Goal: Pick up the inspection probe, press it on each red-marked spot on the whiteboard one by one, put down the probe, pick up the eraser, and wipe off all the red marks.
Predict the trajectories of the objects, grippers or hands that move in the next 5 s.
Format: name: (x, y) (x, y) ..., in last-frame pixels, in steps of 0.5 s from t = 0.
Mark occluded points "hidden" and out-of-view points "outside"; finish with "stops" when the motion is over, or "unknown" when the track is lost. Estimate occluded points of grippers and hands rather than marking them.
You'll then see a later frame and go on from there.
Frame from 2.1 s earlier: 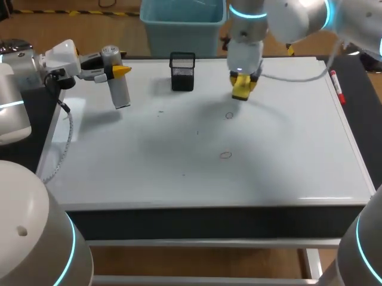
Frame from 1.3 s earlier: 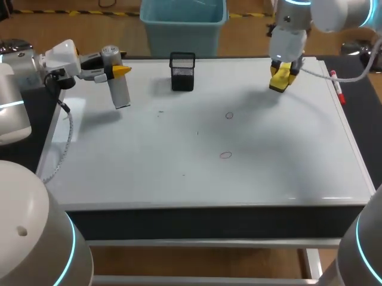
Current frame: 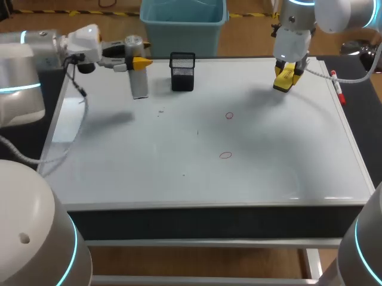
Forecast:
silver inspection probe: (137, 67) (173, 67) (199, 72) (213, 77) (222, 79) (227, 83) (229, 86) (229, 88) (229, 89) (229, 89) (227, 86)
robot's left gripper: (145, 52) (183, 51) (210, 55) (226, 63) (233, 65) (238, 69) (239, 73) (240, 75) (240, 75) (240, 75) (242, 72)

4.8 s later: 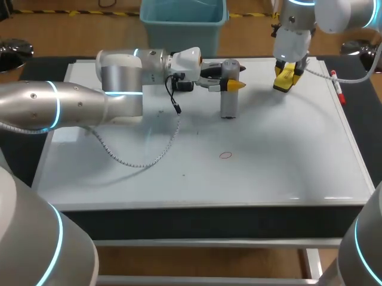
silver inspection probe: (229, 89) (224, 83) (195, 80) (162, 83) (137, 90) (121, 94) (117, 96) stops
yellow whiteboard eraser: (286, 77) (286, 77) (286, 77) (286, 77) (286, 77) (286, 77) (275, 81) (253, 95) (234, 111) (227, 116) (228, 116)
robot's left gripper: (241, 75) (234, 69) (204, 66) (171, 68) (143, 75) (126, 77) (123, 78) stops
robot's right gripper: (288, 78) (288, 78) (288, 78) (288, 78) (288, 78) (288, 78) (281, 79) (252, 94) (233, 113) (226, 116) (227, 118)

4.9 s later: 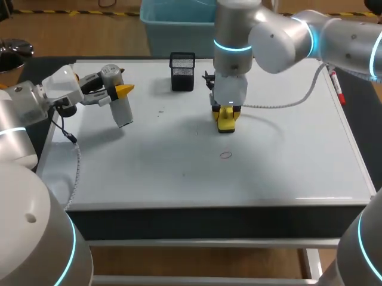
silver inspection probe: (117, 96) (117, 96) (117, 96) (117, 96) (117, 96) (117, 96) (127, 98) (153, 100) (189, 103) (212, 109) (222, 117)
yellow whiteboard eraser: (226, 117) (238, 109) (251, 101) (264, 92) (278, 82) stops
robot's left gripper: (123, 78) (123, 78) (123, 78) (123, 78) (123, 78) (123, 78) (125, 78) (161, 82) (202, 85) (225, 94) (235, 102)
robot's right gripper: (226, 118) (239, 112) (250, 106) (268, 88) (280, 83) stops

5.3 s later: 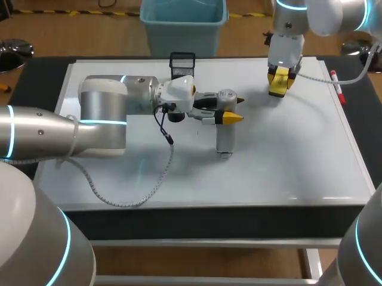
silver inspection probe: (226, 122) (227, 125) (227, 128) (227, 128) (217, 119) (203, 112) (174, 108) (146, 103) (122, 99) (119, 94) (116, 89)
robot's left gripper: (238, 107) (240, 111) (240, 115) (240, 116) (238, 113) (215, 97) (188, 92) (154, 91) (127, 81) (123, 75) (121, 70)

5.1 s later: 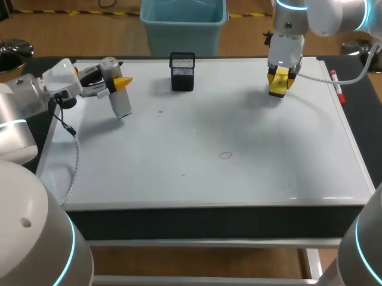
yellow whiteboard eraser: (279, 82) (263, 100) (241, 132) (226, 150) (223, 157) (227, 157) (240, 150) (249, 141) (256, 125) (256, 125) (250, 117)
robot's right gripper: (281, 83) (263, 101) (241, 133) (225, 152) (223, 157) (226, 158) (242, 151) (249, 143) (256, 126) (256, 126) (254, 121)

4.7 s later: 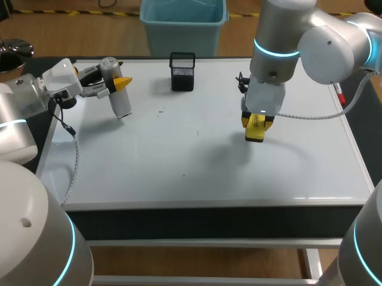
yellow whiteboard eraser: (256, 125) (245, 111) (235, 96) (231, 91) (228, 86) stops
robot's right gripper: (256, 126) (248, 115) (235, 97) (229, 90) (229, 86) (228, 86) (231, 86) (231, 80) (250, 64) (270, 46) (286, 38)

